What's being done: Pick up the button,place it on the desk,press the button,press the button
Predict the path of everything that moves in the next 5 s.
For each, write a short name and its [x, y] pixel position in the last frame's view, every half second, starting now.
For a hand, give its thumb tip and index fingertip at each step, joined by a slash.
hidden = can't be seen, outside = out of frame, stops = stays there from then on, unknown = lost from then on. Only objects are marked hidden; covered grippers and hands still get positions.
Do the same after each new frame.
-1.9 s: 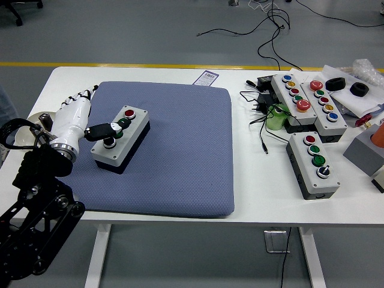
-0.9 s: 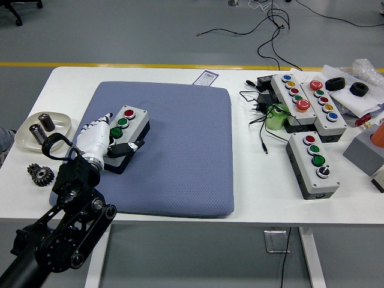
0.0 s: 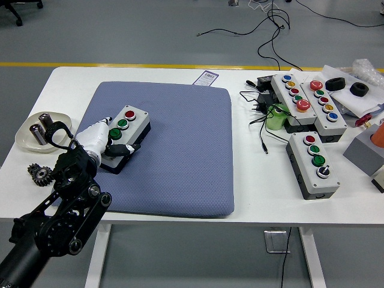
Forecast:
grey push-button box: [121, 139] [122, 139] [123, 140] [121, 139] [120, 136] [122, 115] [139, 107] [146, 125] [146, 144] [145, 151] [140, 154]
white and black robot hand: [139, 146]/[110, 119] [138, 145]/[114, 119] [139, 146]/[116, 122] [137, 141]/[113, 119] [136, 137]/[111, 117] [137, 121]/[113, 94] [146, 120]/[134, 73] [149, 140]/[151, 91] [147, 159]/[159, 124] [146, 165]/[157, 131] [142, 167]/[153, 134]

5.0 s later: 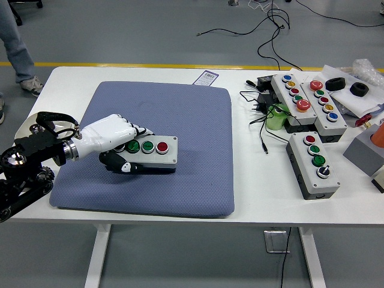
grey push-button box: [140, 154] [134, 154] stops
white and black robot hand: [142, 167]/[153, 134] [133, 168]/[146, 134] [127, 171]/[144, 135] [136, 149]/[148, 102] [146, 124]/[139, 102] [149, 138]/[137, 130] [155, 143]/[143, 137] [152, 150]/[142, 143] [149, 154]/[140, 146] [160, 151]/[150, 142] [168, 152]/[158, 143]

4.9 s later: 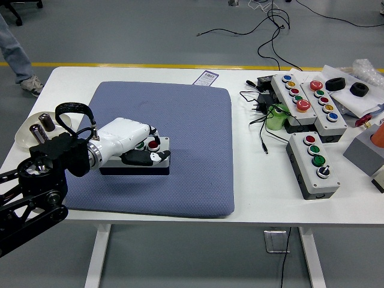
white and black robot hand: [169, 152]/[158, 143] [167, 151]/[157, 142] [165, 154]/[154, 144] [164, 151]/[153, 141] [157, 92]/[149, 74] [118, 56]/[120, 47] [75, 45]/[88, 47] [62, 45]/[77, 50] [59, 48]/[73, 52] [58, 49]/[73, 53] [53, 49]/[68, 53]

